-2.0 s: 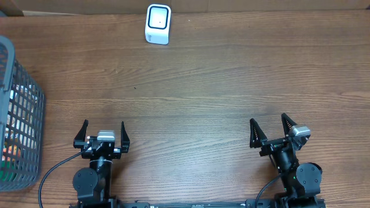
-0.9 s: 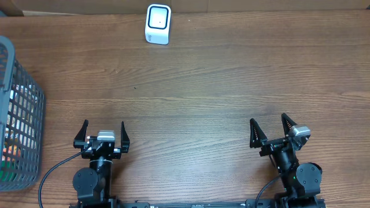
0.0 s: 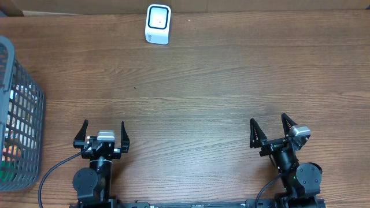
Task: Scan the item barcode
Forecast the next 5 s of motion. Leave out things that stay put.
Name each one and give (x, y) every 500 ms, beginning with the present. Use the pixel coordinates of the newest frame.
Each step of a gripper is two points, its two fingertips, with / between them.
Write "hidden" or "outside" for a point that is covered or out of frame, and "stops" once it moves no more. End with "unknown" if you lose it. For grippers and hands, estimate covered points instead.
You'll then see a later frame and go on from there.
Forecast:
robot's left gripper: (87, 121)/(121, 123) (88, 121)/(121, 122) (76, 116)/(114, 116) (83, 91)/(118, 92) (95, 79)/(125, 77) outside/(12, 46) outside outside outside/(7, 153) outside/(15, 162) outside/(2, 155)

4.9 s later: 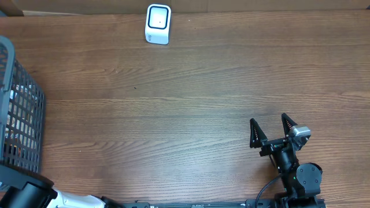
green-lidded jar: hidden hidden (53, 24) (146, 72) (183, 98) stops
robot's left gripper: (0, 179)/(12, 160) outside (26, 40)/(47, 27) (153, 71)/(172, 72) (175, 99)/(191, 101) (170, 89)/(197, 93) (157, 40)/(189, 42) (17, 34)/(57, 17) outside outside outside

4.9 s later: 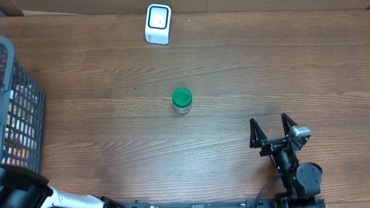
large teal packet: hidden hidden hidden hidden hidden (120, 93) (145, 121) (162, 129) stops
robot's left gripper: outside outside outside outside (45, 50)/(45, 50) (130, 95)/(130, 95) (150, 113)/(151, 113) (142, 108)/(166, 108) outside/(33, 38) outside (10, 162)/(21, 142)

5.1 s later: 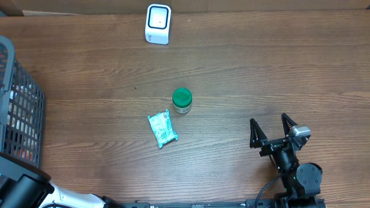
orange tissue pack: (21, 154) hidden hidden hidden (116, 110) (134, 113) (137, 110) stops
robot's left gripper: (10, 162)/(21, 142) (20, 161)/(24, 154) (4, 149)/(4, 149) (8, 76)/(9, 76) (125, 112)/(125, 112) (132, 112)/(136, 111) (112, 76)/(144, 71) outside outside outside outside

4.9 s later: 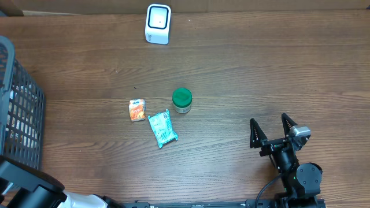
robot's left gripper: outside outside outside outside outside (96, 77)/(96, 77) outside outside outside outside outside

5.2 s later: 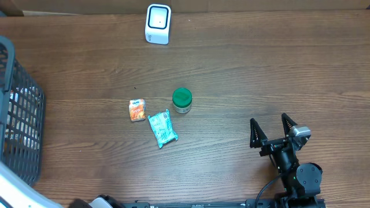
small teal tissue pack: hidden (135, 80) (159, 94) (159, 97) (158, 101) stops
robot's left gripper: outside (132, 82)/(132, 81) (153, 101)/(161, 100) (128, 78)/(156, 76) (26, 38)/(66, 27) outside outside/(7, 109) (12, 146)/(27, 120) (14, 142)/(26, 123) (24, 135)/(24, 135) outside/(16, 116)

